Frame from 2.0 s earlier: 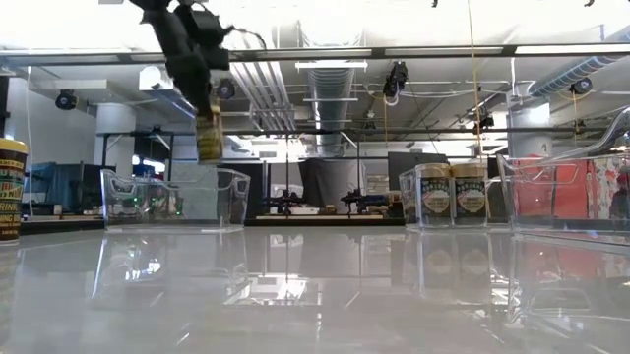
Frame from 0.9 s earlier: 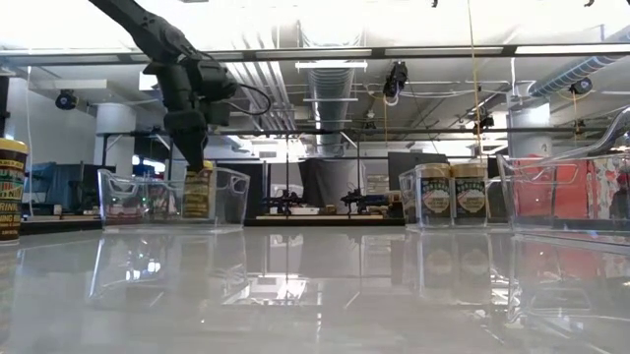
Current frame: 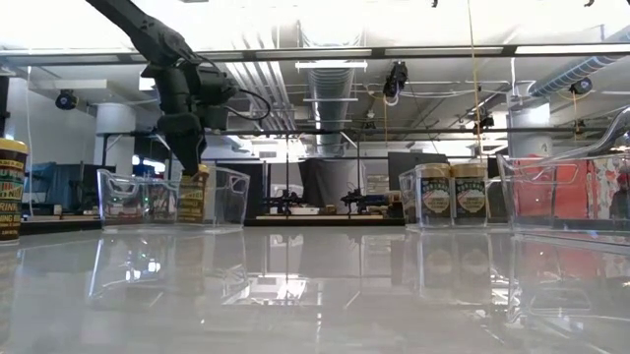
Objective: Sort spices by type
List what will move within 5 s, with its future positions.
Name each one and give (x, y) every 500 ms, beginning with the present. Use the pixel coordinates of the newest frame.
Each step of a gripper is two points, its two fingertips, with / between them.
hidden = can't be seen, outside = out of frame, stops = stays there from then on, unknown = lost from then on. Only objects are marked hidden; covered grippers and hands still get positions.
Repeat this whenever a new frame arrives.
yellow-lidded spice bottle: (194, 194) (194, 195) (193, 195) (193, 196) (193, 196) (193, 196) (193, 196) (193, 196) (193, 196) (193, 196) (211, 197)
yellow-lidded spice bottle: (1, 191) (1, 191) (1, 191) (1, 191) (1, 191) (5, 187) (16, 178) (26, 168) (83, 153) (152, 137) (172, 153)
robot's left gripper: (200, 179)/(197, 178) (202, 175)/(198, 171) (182, 121)/(176, 104) (85, 90)/(73, 59) (21, 129)/(22, 117) outside/(4, 141) outside outside (116, 96)/(127, 90) (165, 115)/(161, 112) (157, 146)/(148, 144)

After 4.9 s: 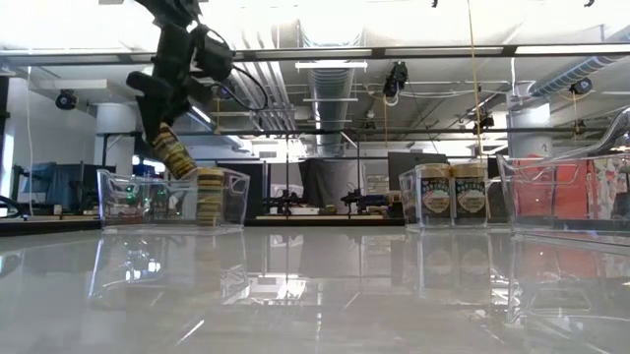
yellow-lidded spice bottle: (172, 150) (172, 165) (172, 178) (173, 191) (173, 196) stops
robot's left gripper: (160, 141)/(152, 140) (166, 145)/(158, 145) (170, 167)/(161, 167) (170, 171)/(161, 170) (166, 165)/(159, 163) (218, 131)/(220, 131) (234, 163)/(241, 163) (230, 175)/(230, 175) (222, 184)/(222, 184) (217, 174)/(217, 174) (244, 139)/(244, 139)

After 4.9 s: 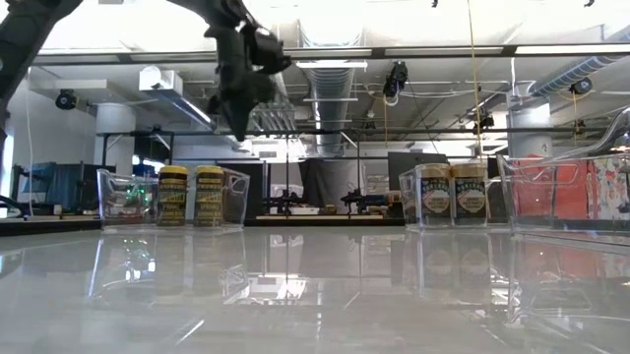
robot's left gripper: (239, 142)/(239, 142) (251, 162)/(251, 162) (243, 179)/(243, 179) (249, 156)/(249, 156) (253, 54)/(253, 54) outside (175, 14)/(175, 14) (170, 44)/(170, 44) (151, 29)/(151, 29) (136, 50)/(136, 50) (147, 80)/(147, 80)
robot's right gripper: outside outside outside outside outside outside outside (362, 54)/(362, 55) (441, 68)/(441, 69) (507, 41)/(506, 43) (502, 70)/(501, 71)

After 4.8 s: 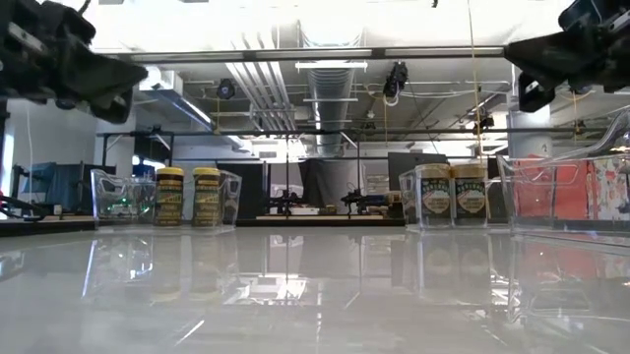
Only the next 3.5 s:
robot's left gripper: (142, 70)/(142, 70) (146, 82)/(146, 82) (147, 88)/(147, 88) (148, 92)/(148, 92) (148, 96)/(148, 96) stops
robot's right gripper: (504, 58)/(503, 59) (503, 98)/(502, 99) (505, 87)/(504, 88) stops

